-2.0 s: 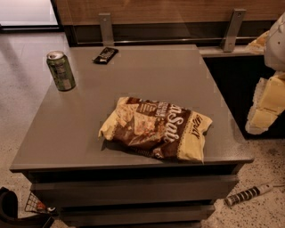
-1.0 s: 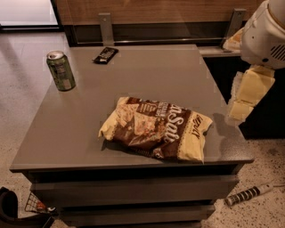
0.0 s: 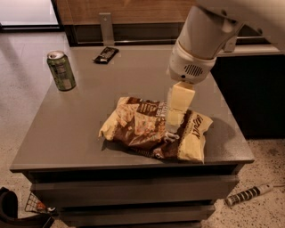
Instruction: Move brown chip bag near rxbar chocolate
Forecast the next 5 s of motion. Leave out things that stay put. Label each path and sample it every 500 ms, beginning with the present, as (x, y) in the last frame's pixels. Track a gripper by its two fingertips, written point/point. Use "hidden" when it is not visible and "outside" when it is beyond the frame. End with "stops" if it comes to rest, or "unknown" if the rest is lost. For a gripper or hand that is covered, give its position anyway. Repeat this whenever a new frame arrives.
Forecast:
robot gripper with yellow fingers: (171, 130)/(168, 73) (162, 140)/(163, 88) (159, 145)/(161, 97) (156, 147)/(159, 104) (155, 145)/(157, 108) (153, 143)/(156, 113) stops

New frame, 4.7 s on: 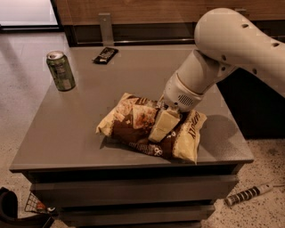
brown chip bag: (153, 127) (153, 127) (164, 103) (179, 70) (185, 51) (183, 34) (177, 26) (175, 23) (173, 18) (168, 14) (157, 15)
robot gripper with yellow fingers: (153, 141)/(156, 114) (153, 140)/(156, 113) (163, 115)/(165, 89) (177, 81)/(178, 57) (182, 63)/(183, 40) (178, 45)/(179, 25) (172, 36)/(173, 18) (170, 34)/(171, 16) (168, 28)/(169, 12) (165, 24)/(166, 8) (154, 23)/(156, 9)

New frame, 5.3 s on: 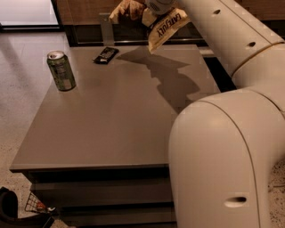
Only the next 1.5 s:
brown chip bag: (147, 19) (143, 23) (143, 24) (144, 41)
robot gripper with yellow fingers: (145, 24)/(148, 11) (141, 29)/(145, 15) (141, 31)/(146, 16) (140, 32)/(150, 16)

